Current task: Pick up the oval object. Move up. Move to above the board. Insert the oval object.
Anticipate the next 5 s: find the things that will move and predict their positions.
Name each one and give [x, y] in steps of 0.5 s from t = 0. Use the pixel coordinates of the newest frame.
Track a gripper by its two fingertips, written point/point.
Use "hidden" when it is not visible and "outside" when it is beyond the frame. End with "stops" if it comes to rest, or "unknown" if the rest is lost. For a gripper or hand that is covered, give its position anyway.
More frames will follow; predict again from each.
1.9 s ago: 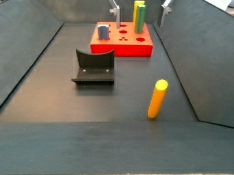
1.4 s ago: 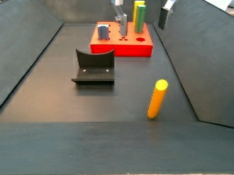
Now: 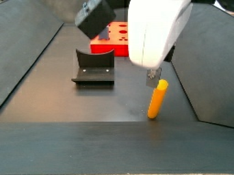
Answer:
orange oval peg: [158, 99] [158, 99] [158, 99] [158, 99] [159, 98] [160, 96] [160, 95] [161, 92] [163, 81] [164, 65] [168, 40]
gripper: [153, 83]/[165, 61] [153, 97]/[165, 74] [153, 104]/[163, 82] [155, 106]/[167, 83] [155, 107]/[167, 84] [158, 99]/[163, 89] [159, 100]/[165, 90] [157, 99]/[163, 88] [163, 85]/[169, 75] [165, 67]/[172, 57] [170, 38]/[178, 28]

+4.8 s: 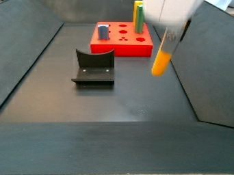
orange oval peg: [166, 51] [171, 24] [174, 4] [155, 2] hidden hidden hidden hidden [122, 2] [122, 9] [124, 14]
gripper: [168, 49]/[176, 39] [175, 18]/[183, 9] outside outside outside outside outside outside outside [116, 5]/[125, 6] [120, 11]/[129, 12]

